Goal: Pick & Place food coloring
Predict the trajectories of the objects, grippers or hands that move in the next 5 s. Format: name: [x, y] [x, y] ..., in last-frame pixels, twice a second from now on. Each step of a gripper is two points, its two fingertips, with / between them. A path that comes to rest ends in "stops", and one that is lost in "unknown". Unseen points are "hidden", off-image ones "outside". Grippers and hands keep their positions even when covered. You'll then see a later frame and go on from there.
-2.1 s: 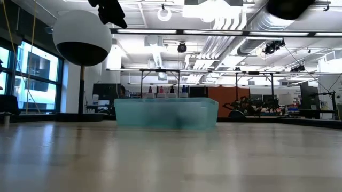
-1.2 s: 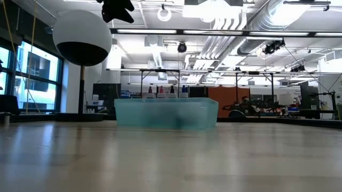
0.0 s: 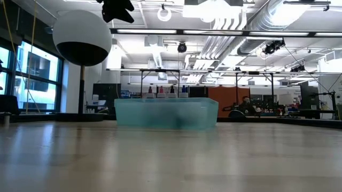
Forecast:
robot's left gripper: [133, 22]/[134, 11] [133, 22]/[134, 11] [132, 23]/[132, 12] [126, 30]/[126, 22] [126, 30]/[126, 22] [126, 30]/[127, 22] [126, 30]/[127, 22] [126, 30]/[127, 22] [126, 30]/[127, 22] [126, 30]/[127, 22] [121, 33]/[122, 25]
robot's right gripper: outside outside [218, 100]/[218, 100] [248, 71]/[248, 73] outside outside outside outside outside outside [305, 66]/[305, 68]

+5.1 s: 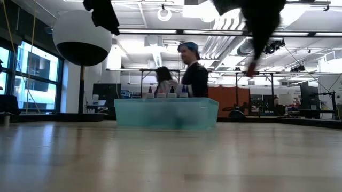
small red food coloring bottle: [252, 68] [201, 80] [196, 112] [199, 120] stops
robot's left gripper: [119, 34]/[119, 27] [115, 36]/[114, 29] [115, 37]/[114, 31] [114, 37]/[113, 32] [111, 33]/[110, 28] [78, 20]/[76, 13] [79, 25]/[74, 17] [89, 13]/[83, 4] [95, 34]/[90, 27] [94, 37]/[89, 30] [94, 44]/[88, 38]
robot's right gripper: [262, 61]/[262, 62] [205, 76]/[205, 76] [202, 101]/[202, 101] [205, 113]/[204, 113] [201, 83]/[200, 85] [197, 36]/[197, 39] [234, 30]/[231, 34] [255, 22]/[251, 27] [257, 35]/[252, 39] [258, 42]/[253, 46] [260, 49]/[255, 52]

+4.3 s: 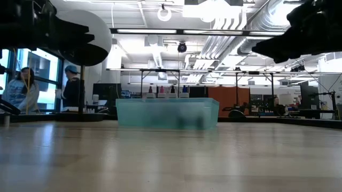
robot's left gripper: [95, 37]/[90, 30] [94, 39]/[88, 33] [93, 53]/[87, 47] [93, 55]/[87, 50] stops
robot's right gripper: [256, 44]/[252, 48] [260, 43]/[255, 47] [259, 50]/[255, 53] [258, 52]/[254, 54] [258, 52]/[254, 54] [262, 51]/[258, 55] stops

